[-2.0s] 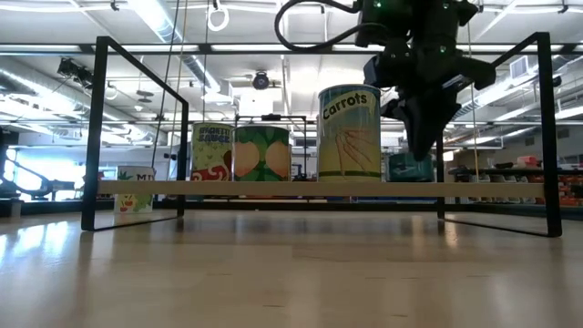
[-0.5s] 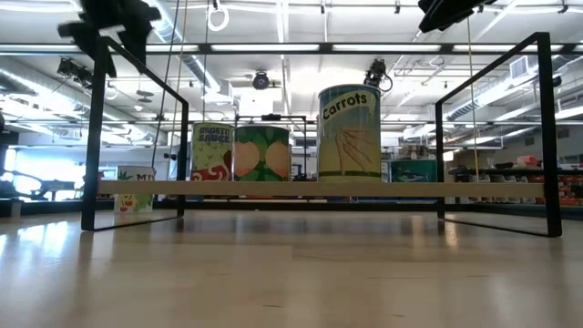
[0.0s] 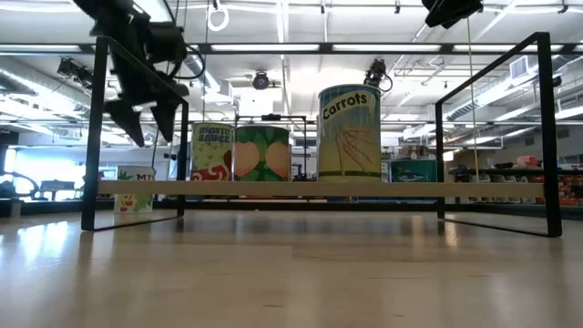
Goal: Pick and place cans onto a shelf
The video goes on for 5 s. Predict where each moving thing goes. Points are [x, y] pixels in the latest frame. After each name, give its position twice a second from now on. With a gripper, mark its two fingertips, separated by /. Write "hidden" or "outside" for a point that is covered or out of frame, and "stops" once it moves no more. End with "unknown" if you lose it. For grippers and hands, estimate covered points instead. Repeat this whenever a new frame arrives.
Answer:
mixed fruit can: [134, 190] [134, 190] [134, 190] [134, 190] [134, 190] [134, 190] [134, 190] [134, 190] [142, 178] [168, 120] [213, 66]
robot's left gripper: [142, 145]/[169, 141] [161, 134]/[184, 129] [168, 93]/[190, 80] [183, 81]/[203, 72] [162, 100]/[189, 91] [141, 129]/[173, 128] [122, 162]/[157, 165] [121, 182]/[156, 184] [129, 182]/[153, 184] [159, 113]/[179, 112] [197, 42]/[213, 31]
robot's right gripper: [440, 14]/[428, 25] [431, 22]/[421, 30] [426, 12]/[414, 23] [430, 11]/[417, 24] [432, 7]/[416, 25] [432, 8]/[415, 27] [434, 9]/[417, 27] [434, 9]/[417, 28] [430, 11]/[415, 29] [426, 16]/[411, 31] [415, 12]/[399, 31]

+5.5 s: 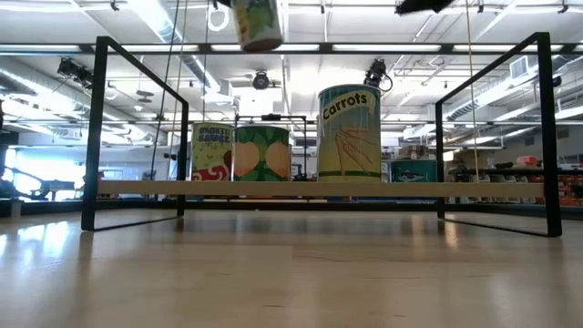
mixed fruit can: [256, 16] [307, 23] [362, 11] [381, 11] [376, 13] [374, 13] [373, 13] [390, 15] [435, 73] [406, 41] [308, 47]
robot's left gripper: [251, 17]/[260, 0] [306, 26]/outside [360, 4]/outside outside outside outside outside outside outside outside outside
robot's right gripper: outside/[400, 13] outside outside outside outside outside outside outside [447, 37]/[445, 38] [428, 15]/[426, 17] outside

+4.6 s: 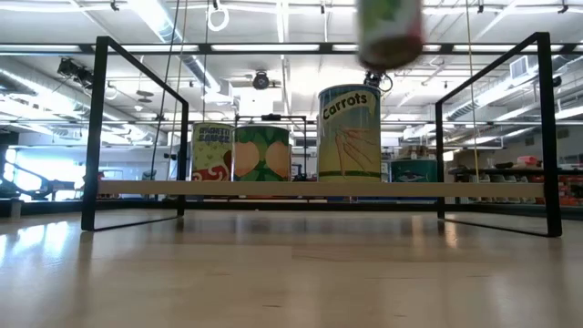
mixed fruit can: [390, 22] [278, 56] [188, 90] [187, 123] [188, 143] [191, 143] [196, 143] stops
robot's right gripper: outside outside [178, 67]/[178, 68] [174, 102]/[176, 104] [173, 103]/[178, 107] [179, 107]/[184, 110] [186, 22]/[190, 30] outside outside outside outside

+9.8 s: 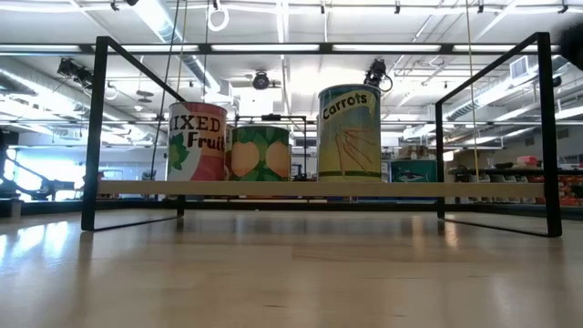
short yellow mushroom can: hidden [429, 66] [436, 116] [443, 166] [443, 166] [443, 166] [439, 166] stops
robot's left gripper: outside outside outside [192, 6]/outside [190, 4]/outside outside outside outside outside outside outside
robot's right gripper: outside [449, 74]/[419, 87] [452, 152]/[424, 157] [458, 172]/[424, 173] [440, 154]/[411, 159] [446, 145]/[410, 148] [449, 161]/[411, 154] [470, 158]/[428, 155] [482, 159]/[439, 165] [478, 158]/[436, 165] [480, 153]/[438, 161]

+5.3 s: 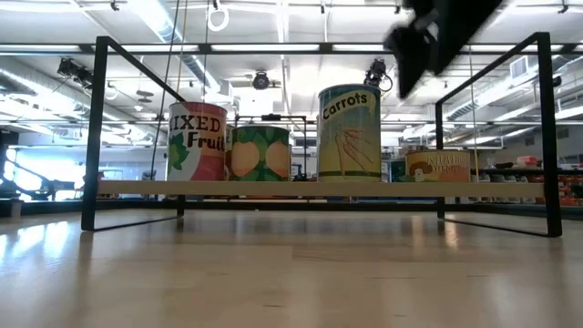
robot's left gripper: outside outside outside [144, 24]/[136, 4] [145, 47]/[144, 43] [145, 65]/[145, 64] [139, 59]/[139, 59] [136, 61]/[136, 60] [138, 71]/[138, 71] stops
robot's right gripper: [442, 86]/[409, 107] outside/[349, 5] outside/[360, 6] outside/[431, 10] [473, 5]/[461, 19] [462, 33]/[460, 36] [458, 56]/[456, 58] [453, 81]/[453, 81] [451, 85]/[451, 86] [453, 84]/[452, 84] [460, 63]/[459, 64]

